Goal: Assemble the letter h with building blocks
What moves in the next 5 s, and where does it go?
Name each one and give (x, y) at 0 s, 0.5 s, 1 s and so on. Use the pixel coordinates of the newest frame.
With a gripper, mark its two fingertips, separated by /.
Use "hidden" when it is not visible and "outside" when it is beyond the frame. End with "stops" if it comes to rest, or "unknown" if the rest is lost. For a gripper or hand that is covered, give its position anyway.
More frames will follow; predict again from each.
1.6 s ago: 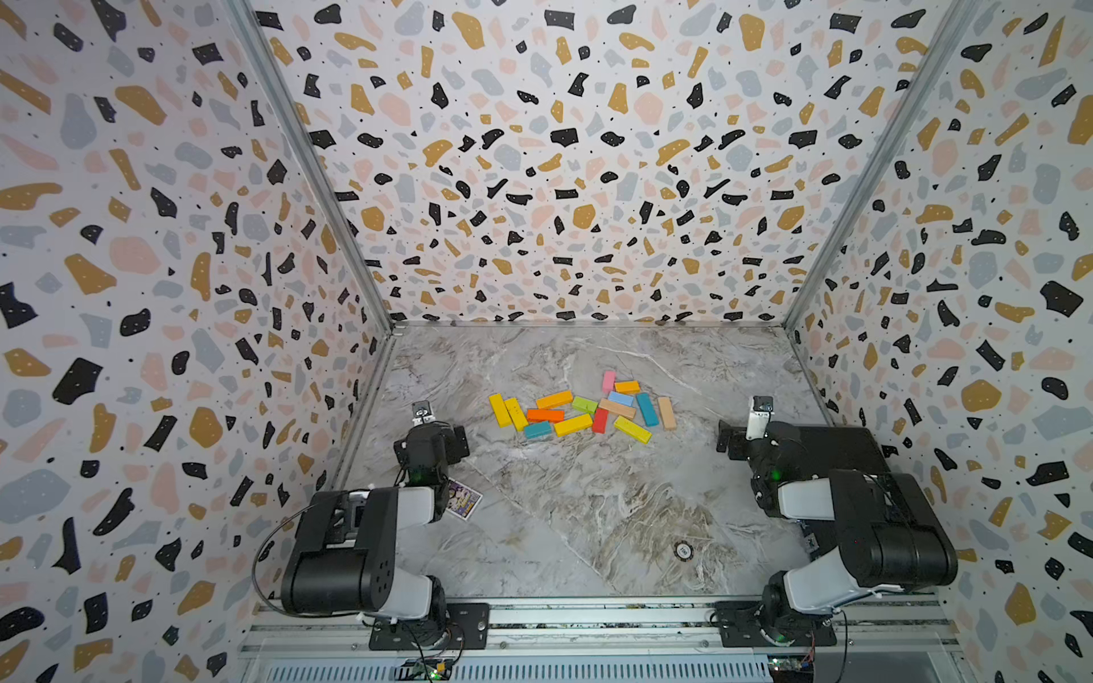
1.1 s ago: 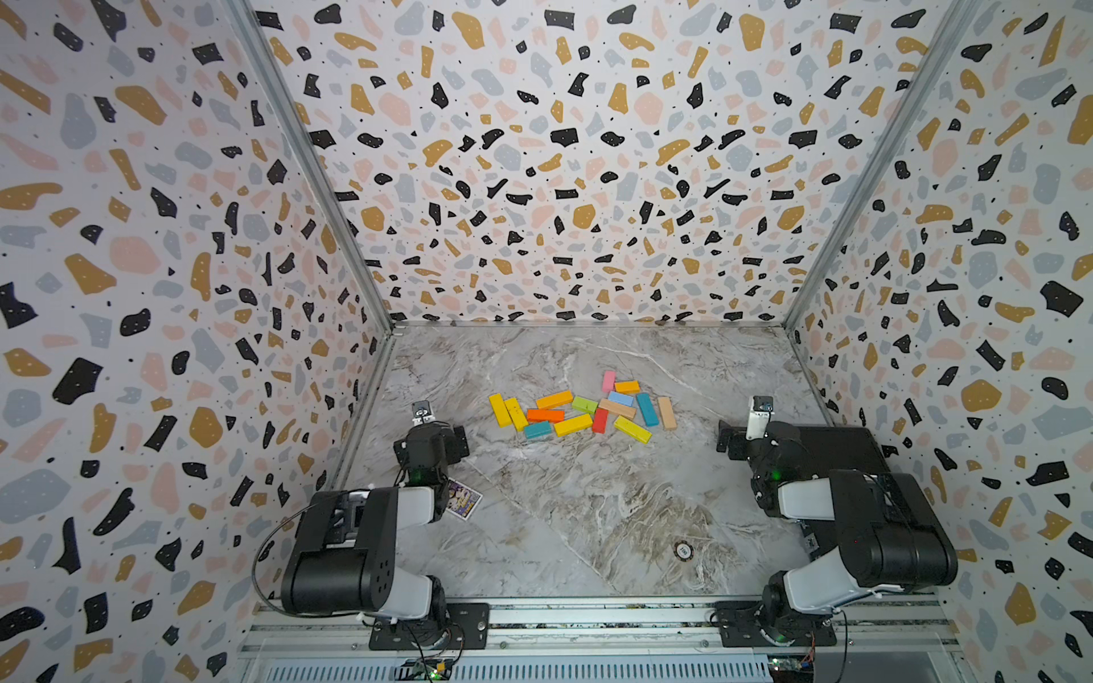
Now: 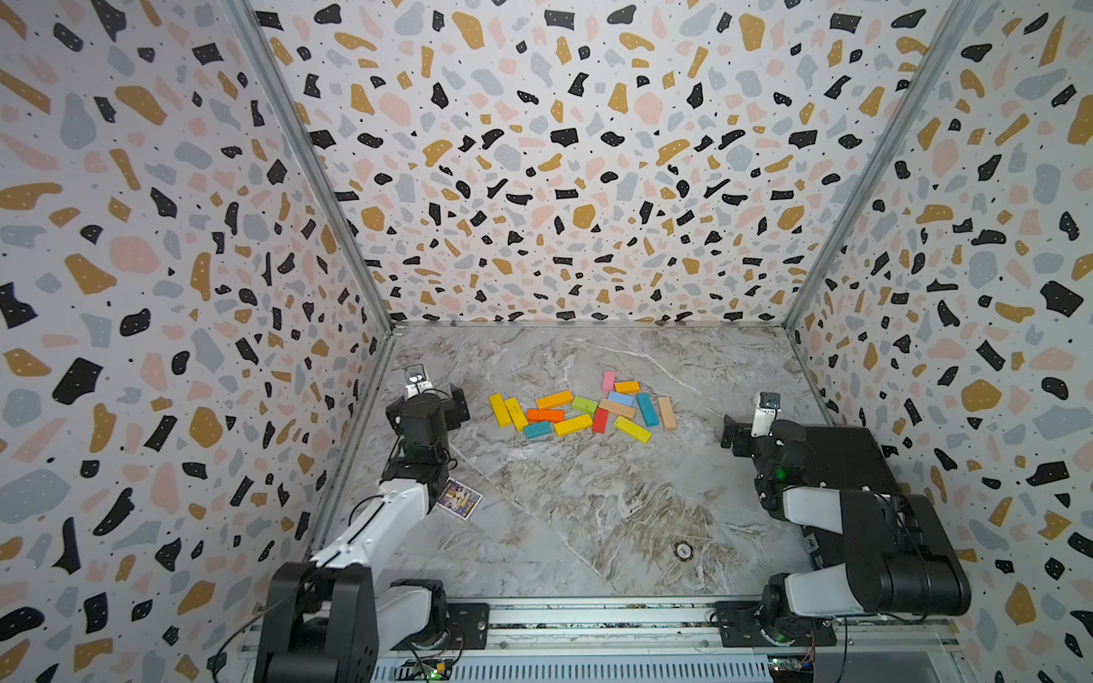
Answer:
left gripper: (393, 406)/(459, 391) (399, 392)/(442, 393) (416, 380)/(441, 394) (480, 376)/(500, 389) (517, 405)/(528, 429) (508, 409)/(522, 421) (499, 413)/(516, 414) (494, 420)/(513, 415) (495, 433)/(514, 429) (491, 431)/(514, 428) (489, 426)/(511, 423)
right gripper: (726, 418)/(784, 423) (729, 411)/(766, 404) (720, 406)/(740, 390) (668, 413)/(681, 396) (639, 454)/(646, 432) (635, 464)/(638, 443) (632, 474)/(631, 453) (631, 480)/(627, 460) stops

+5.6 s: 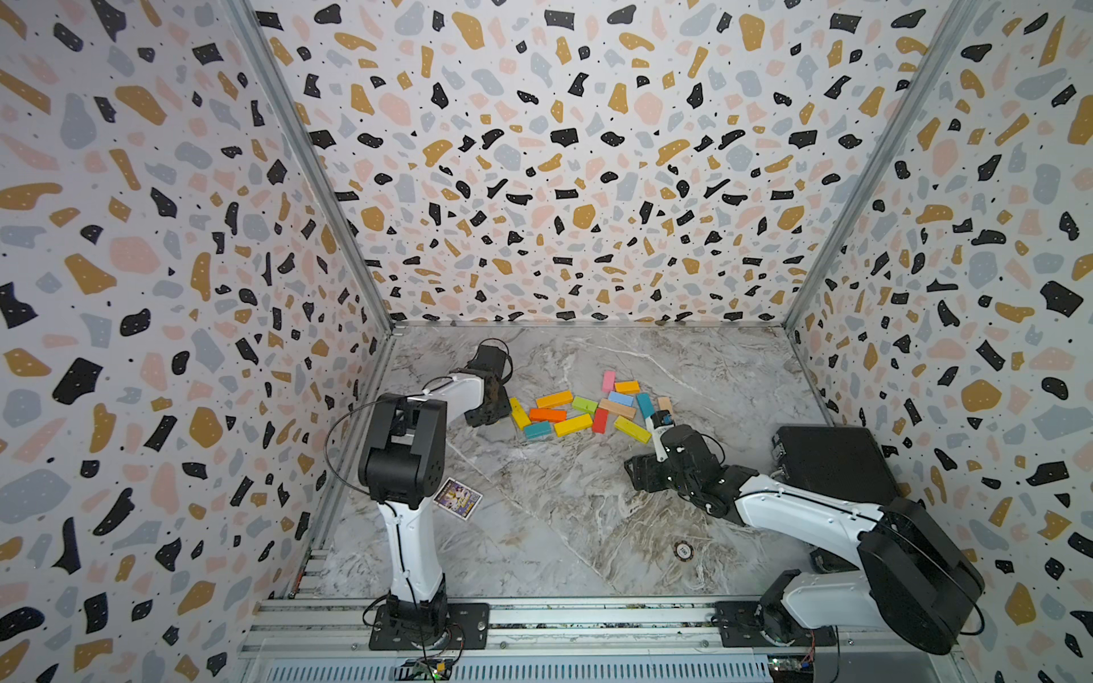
left gripper: (487, 413)/(506, 410) (489, 419)/(506, 415) (495, 444)/(512, 442) (500, 458)/(517, 457) (503, 460)/(520, 459) (506, 461)/(523, 461) (508, 454)/(529, 454) (509, 473)/(528, 482) (495, 487)/(510, 502) (485, 462)/(501, 478) (488, 437)/(505, 457)

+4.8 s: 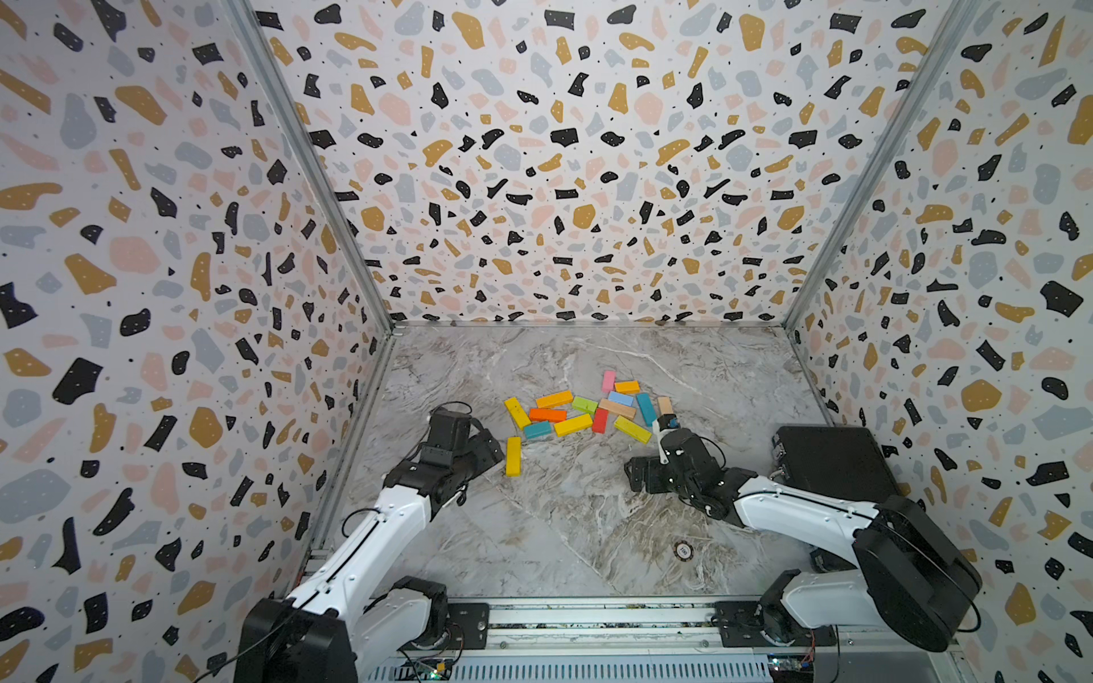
short red block: (599, 420) (599, 420) (599, 420) hidden hidden hidden hidden hidden (541, 512) (541, 519) (543, 507)
left gripper: (485, 437)/(502, 456) (492, 436)/(509, 458) (497, 436)/(512, 460) (497, 438)/(512, 462) (497, 442)/(512, 464) (497, 442)/(512, 464) (494, 437)/(513, 457) (490, 431)/(513, 447) (487, 425)/(514, 437) stops
right gripper: (630, 487)/(627, 463) (616, 461)/(615, 438) (604, 444)/(608, 426) (593, 438)/(609, 434) (588, 430)/(608, 431) (590, 431)/(608, 433) (576, 457)/(590, 454) (558, 489)/(567, 479) (540, 521)/(545, 504) (540, 528)/(545, 511) (552, 519)/(546, 500)

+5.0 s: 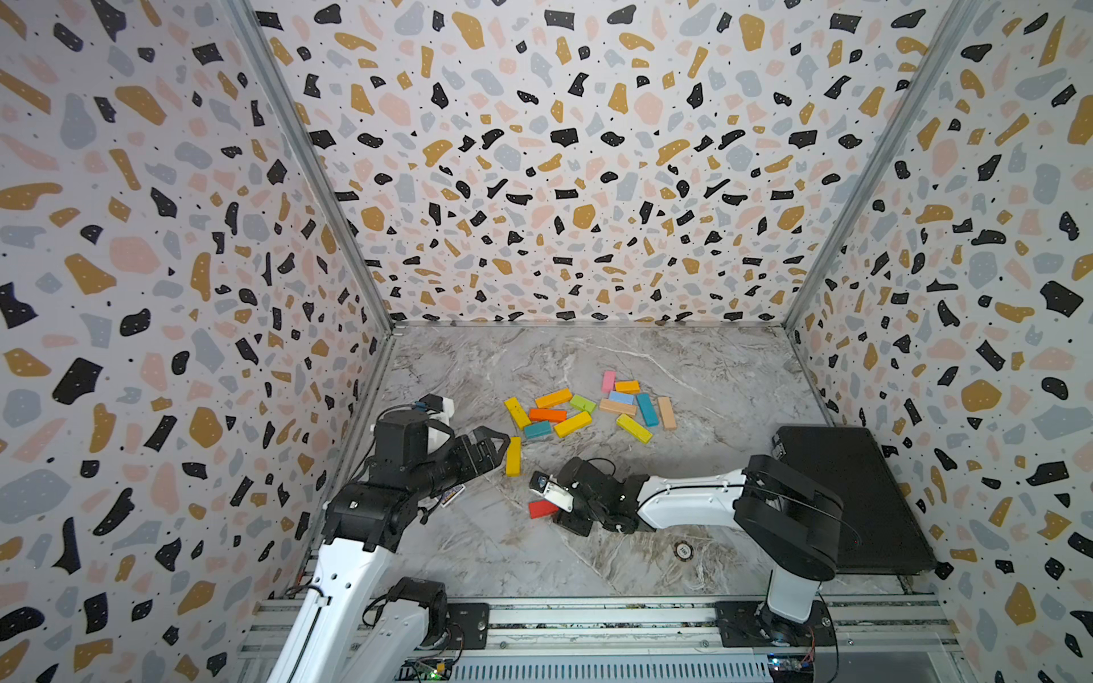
left gripper: (482, 427)/(509, 439) (471, 439)/(495, 446) (467, 444)/(492, 449) (464, 450)/(489, 452) (461, 452)/(487, 456) (457, 453)/(484, 454) (452, 454)/(479, 456) stops
right gripper: (552, 519)/(546, 500) (548, 514)/(538, 493) (542, 516)/(534, 497) (536, 519)/(530, 500) (527, 521)/(522, 502) (524, 521)/(519, 502) (511, 511)/(509, 492) (507, 506)/(506, 487) (505, 503)/(505, 484) stops

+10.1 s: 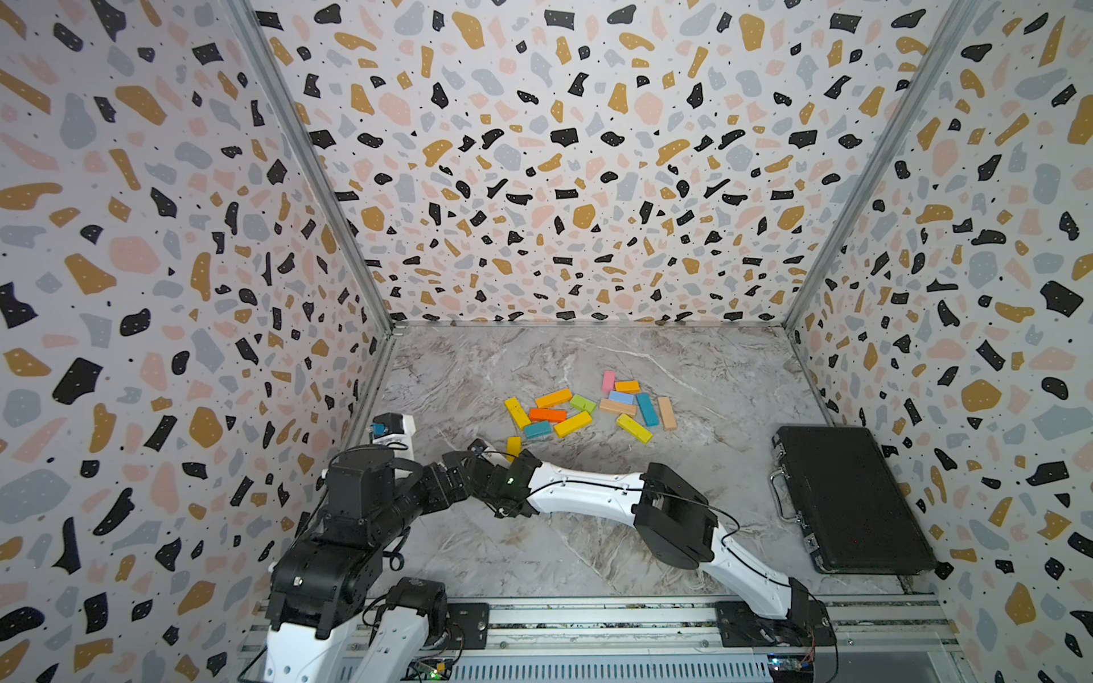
left gripper: (444, 454)/(471, 454) (444, 452)/(471, 451) (458, 438)/(484, 441) (504, 410)/(524, 425) (564, 391)/(573, 416) (579, 397)/(589, 420) (559, 418)/(571, 439) (552, 426)/(564, 446) stops
right gripper: (492, 505)/(487, 483) (505, 496)/(500, 473) (541, 475)/(539, 450) (598, 458)/(599, 433) (632, 465)/(634, 440) (646, 436)/(655, 417) (624, 394)/(644, 391) stops

